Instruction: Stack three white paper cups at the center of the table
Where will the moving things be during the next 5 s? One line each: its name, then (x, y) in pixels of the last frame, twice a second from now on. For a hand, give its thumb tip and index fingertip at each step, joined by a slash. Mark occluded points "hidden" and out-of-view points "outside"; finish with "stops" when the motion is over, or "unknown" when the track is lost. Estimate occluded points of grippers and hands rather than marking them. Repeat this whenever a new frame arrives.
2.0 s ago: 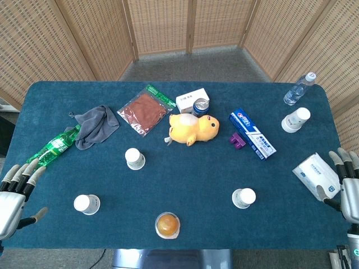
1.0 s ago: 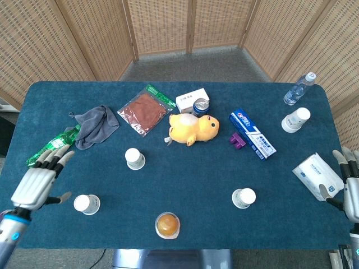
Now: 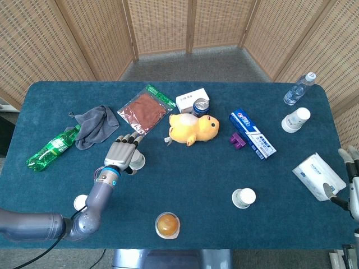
white paper cup: (135, 159) (135, 159) (136, 159) (150, 163) (167, 170) (177, 174) (182, 176) stops
left robot hand: (135, 171)/(141, 137) (134, 168)/(139, 140) (134, 167)/(138, 145) (145, 170)/(152, 150) (161, 178)/(170, 157) (171, 181)/(181, 158) (175, 181)/(189, 153) (154, 174)/(170, 140) (123, 179)/(142, 143) (84, 202)/(105, 165) (69, 218)/(90, 182)

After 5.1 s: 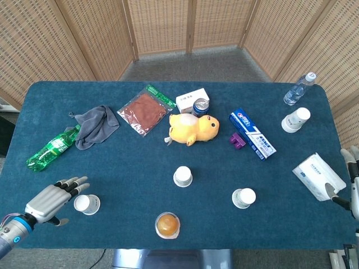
white paper cup: (87, 204) (87, 204) (87, 204) (87, 201) (98, 181) (127, 169) (158, 169) (180, 170) stops
left robot hand: (68, 221)/(89, 185) (74, 221)/(93, 190) (80, 219)/(94, 195) (84, 211)/(93, 193) (95, 192)/(102, 173) (124, 180)/(131, 161) (156, 178)/(164, 160) (177, 179)/(185, 162) (179, 179)/(187, 162) (179, 179)/(187, 160) (179, 178)/(191, 152)

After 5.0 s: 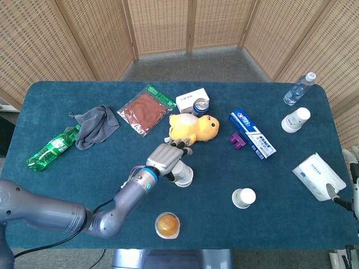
left robot hand: (179, 178)/(191, 152) (173, 170)/(187, 136) (174, 171)/(189, 139) (178, 174)/(194, 142) (148, 172)/(164, 135) (91, 188)/(105, 147) (57, 204)/(61, 161) (52, 209)/(54, 166) stops
right robot hand: (328, 184)/(343, 150) (328, 184)/(343, 150) (327, 185)/(342, 151) (328, 185)/(343, 151) (324, 186)/(338, 152) (305, 192)/(312, 158) (278, 207)/(273, 174) (261, 212)/(254, 182) (247, 208)/(239, 180) (245, 207)/(238, 186) (240, 201)/(234, 185)

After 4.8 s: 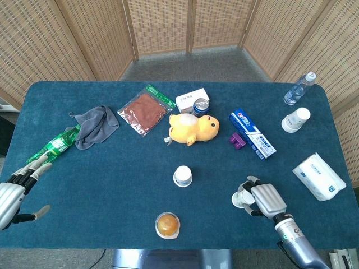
white paper cup: (243, 198) (233, 188) (207, 183) (185, 180) (180, 174) (181, 173) (183, 174) stops
right robot hand: (244, 205)/(239, 189) (233, 196)/(228, 179) (209, 190)/(200, 174) (186, 188)/(176, 171) (180, 181)/(170, 166) (181, 180)/(171, 165) (183, 180)/(174, 166) (184, 180)/(172, 162) (186, 179)/(171, 156) (214, 175)/(203, 146) (264, 173)/(262, 140)

